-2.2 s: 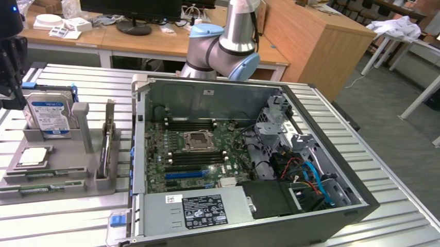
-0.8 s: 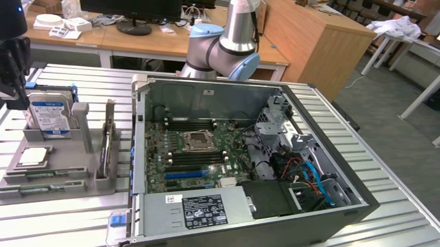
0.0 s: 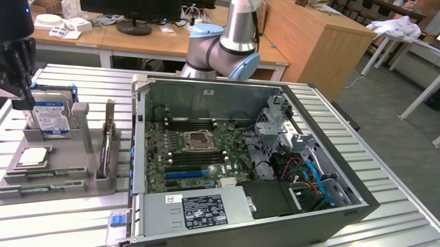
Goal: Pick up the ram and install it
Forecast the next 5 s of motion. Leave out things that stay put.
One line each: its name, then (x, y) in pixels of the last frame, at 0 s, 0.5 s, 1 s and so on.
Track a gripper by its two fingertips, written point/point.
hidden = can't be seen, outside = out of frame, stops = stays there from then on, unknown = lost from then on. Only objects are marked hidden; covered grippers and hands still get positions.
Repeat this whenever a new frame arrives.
gripper: (27, 106)/(27, 106) (27, 106)/(27, 106) (27, 106)/(27, 106) (29, 104)/(26, 109) (30, 102)/(25, 110) (30, 102)/(25, 110) (30, 101)/(24, 111) (30, 101)/(24, 112) (31, 103)/(25, 114) (32, 106)/(26, 116) (34, 110)/(28, 121)

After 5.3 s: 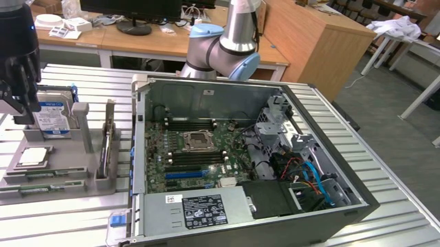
gripper: (34, 111)/(28, 122) (34, 112)/(29, 123) (35, 114)/(29, 125) (35, 115)/(30, 126) (36, 116)/(30, 127) (36, 117)/(31, 128) (37, 118)/(31, 129) stops

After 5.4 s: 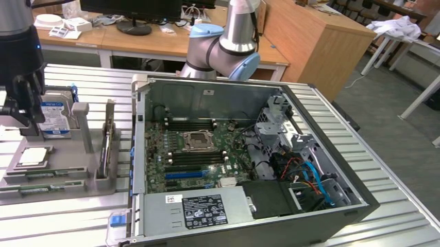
gripper: (38, 122)/(33, 133) (38, 123)/(33, 134) (39, 125)/(34, 136) (39, 126)/(34, 137) (40, 128)/(35, 139) (40, 129)/(35, 140) (41, 131)/(36, 142) (42, 132)/(37, 143) (42, 134)/(37, 145) stops

